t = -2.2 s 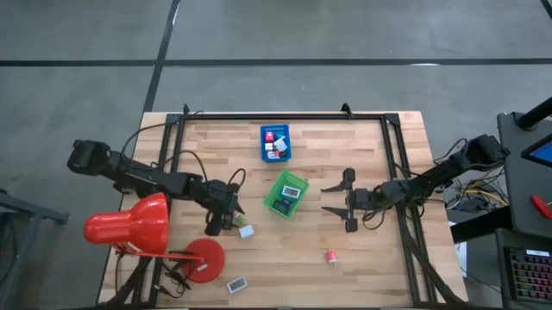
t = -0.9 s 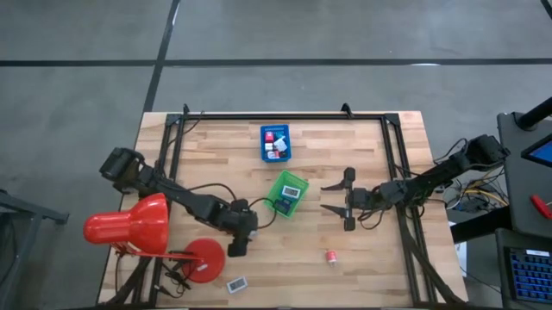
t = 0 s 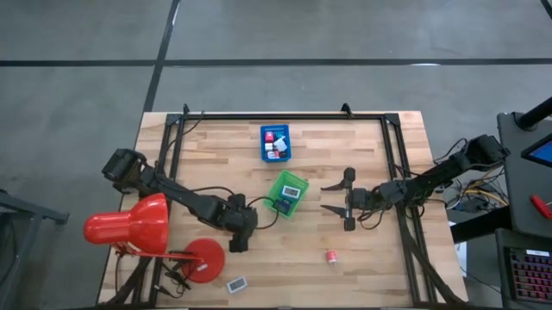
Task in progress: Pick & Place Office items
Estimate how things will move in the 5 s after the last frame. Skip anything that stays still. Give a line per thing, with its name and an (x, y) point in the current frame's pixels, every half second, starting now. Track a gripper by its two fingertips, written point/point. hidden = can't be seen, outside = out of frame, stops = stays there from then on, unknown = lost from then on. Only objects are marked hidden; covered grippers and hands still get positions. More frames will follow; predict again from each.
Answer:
white charger: hidden hidden hidden hidden hidden (254, 220) (256, 215) (259, 207) (263, 192) (269, 173) (279, 153)
robot's left gripper: (249, 218)/(250, 232) (248, 218)/(249, 232) (248, 217)/(249, 231) (248, 220)/(249, 229) (249, 220)/(248, 229) (254, 219)/(253, 228) (260, 213)/(259, 222) (264, 205)/(262, 215) (266, 192)/(265, 202) (272, 170)/(272, 179) (284, 150)/(285, 159)

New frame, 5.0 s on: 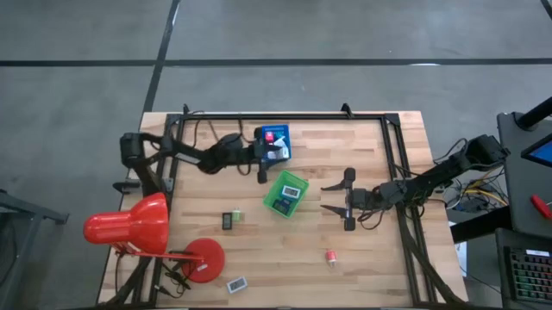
white charger: (279, 153) (284, 136) (276, 129) (278, 133) stops
robot's left gripper: (284, 150)/(285, 159) (286, 133)/(288, 141) (278, 127)/(280, 134) (280, 132)/(282, 139) (279, 131)/(281, 137) (278, 132)/(280, 138) (278, 126)/(282, 139) (280, 131)/(281, 145) (262, 148)/(262, 164) (248, 163)/(247, 179) (247, 171)/(245, 188)
robot's right gripper: (320, 205)/(321, 191) (320, 205)/(321, 191) (321, 205)/(321, 191) (321, 205)/(321, 191) (321, 205)/(321, 191) (321, 205)/(321, 191) (321, 205)/(321, 191) (321, 205)/(321, 191) (318, 206)/(319, 192) (297, 216)/(297, 202) (293, 222)/(293, 208)

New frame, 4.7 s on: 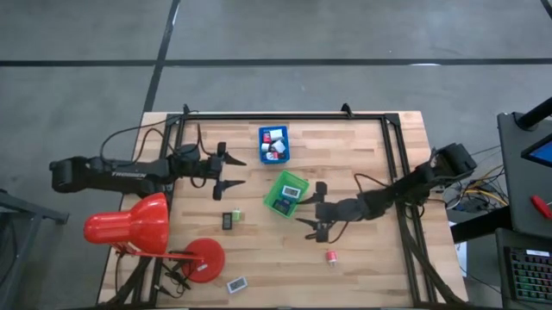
robot's left gripper: (246, 165)/(245, 182) (247, 176)/(244, 192) (242, 194)/(238, 209) (241, 199)/(237, 215) (241, 196)/(238, 211) stops
robot's right gripper: (295, 218)/(296, 204) (293, 222)/(293, 208) (294, 222)/(294, 208) (294, 222)/(294, 209) (308, 229)/(311, 218) (322, 239)/(332, 232) (326, 263)/(337, 256) (326, 264)/(339, 257) (324, 261)/(340, 253) stops

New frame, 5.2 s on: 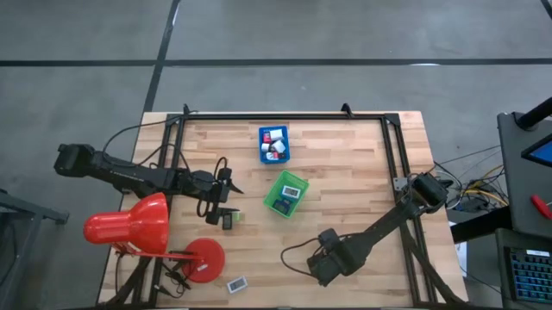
red charger: hidden hidden hidden hidden (293, 223) (273, 224) (270, 183) (273, 156) (275, 147) stops
robot's right gripper: (325, 259)/(335, 254) (327, 258)/(332, 255) (321, 253)/(326, 249) (306, 235)/(310, 230) (290, 223)/(293, 217) (270, 226)/(271, 219) (267, 187)/(269, 180) (272, 149)/(275, 143) (270, 142)/(272, 137) (271, 146)/(274, 141) (274, 148)/(277, 143)

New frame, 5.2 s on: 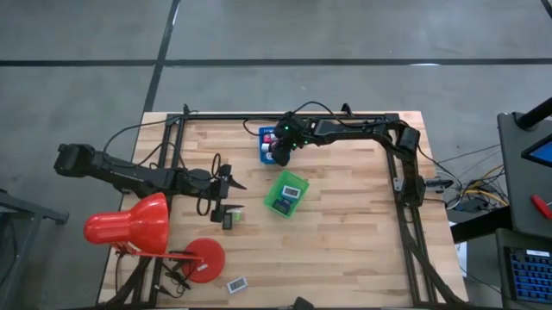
robot's left gripper: (246, 189)/(244, 206) (246, 189)/(244, 206) (246, 189)/(244, 206) (241, 192)/(239, 208) (237, 200)/(233, 216) (239, 205)/(235, 221) (241, 210)/(237, 224) (240, 207)/(237, 222) (241, 207)/(238, 221) (240, 209)/(239, 216) (242, 207)/(241, 214)
robot's right gripper: (275, 148)/(277, 143) (274, 149)/(278, 142) (269, 145)/(274, 137) (260, 154)/(264, 144) (262, 178)/(265, 166) (278, 192)/(282, 179) (290, 194)/(294, 182) stops

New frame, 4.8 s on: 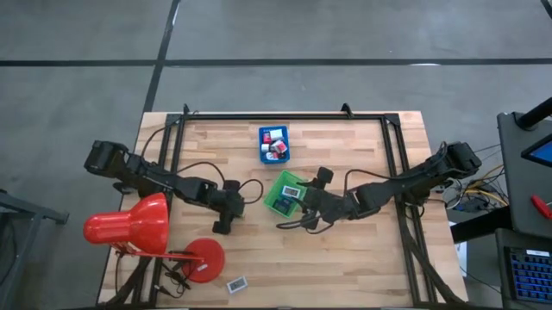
green charger: (236, 214) (248, 207) (261, 182) (265, 156) (272, 145) (271, 138) (268, 137) (268, 138) stops
robot's left gripper: (241, 208)/(239, 215) (253, 203)/(251, 210) (264, 179)/(263, 187) (266, 153)/(267, 160) (278, 142)/(280, 148) (271, 135)/(273, 140) (268, 134)/(271, 140) (268, 136)/(271, 141) (268, 136)/(271, 142) (271, 134)/(274, 144) (268, 139)/(270, 150)
robot's right gripper: (293, 196)/(297, 184) (289, 197)/(294, 185) (294, 204)/(297, 191) (297, 208)/(299, 195) stops

